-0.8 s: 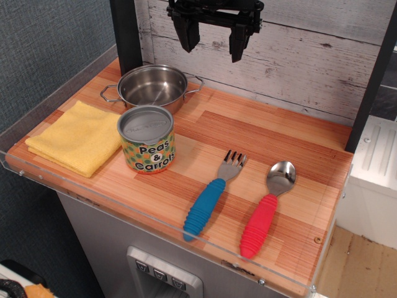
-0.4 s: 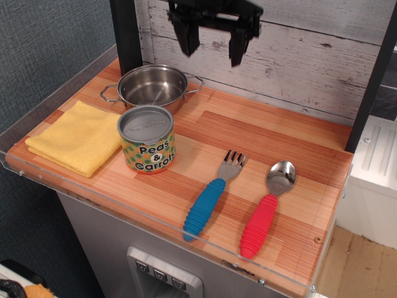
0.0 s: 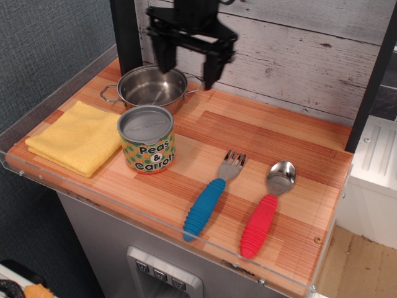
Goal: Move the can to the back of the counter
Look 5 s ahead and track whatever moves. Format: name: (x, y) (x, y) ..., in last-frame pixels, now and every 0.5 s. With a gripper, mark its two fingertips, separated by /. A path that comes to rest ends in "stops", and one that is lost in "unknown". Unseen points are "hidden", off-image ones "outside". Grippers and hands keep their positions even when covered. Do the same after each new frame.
peas and carrots can: (148, 140) (148, 140) (148, 140) (148, 140) (148, 140) (153, 134) (171, 129) (193, 122) (216, 117) (237, 115) (259, 115)
black robot gripper: (166, 71)/(208, 88) (125, 87)/(157, 108) (94, 104)/(118, 130) (83, 121)/(103, 148) (93, 131)/(113, 158) (111, 124)/(130, 150) (131, 120)/(150, 147) (154, 116)/(170, 142) (179, 111)/(193, 136) (200, 107)/(214, 133) (221, 109)/(234, 136)

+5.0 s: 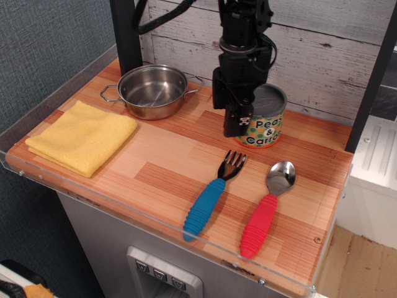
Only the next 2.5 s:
black robot gripper: (221, 109)/(234, 136) (221, 108)/(238, 134) (192, 91)/(218, 113) (162, 77)/(197, 93) (124, 82)/(164, 92) (93, 88)/(135, 95)

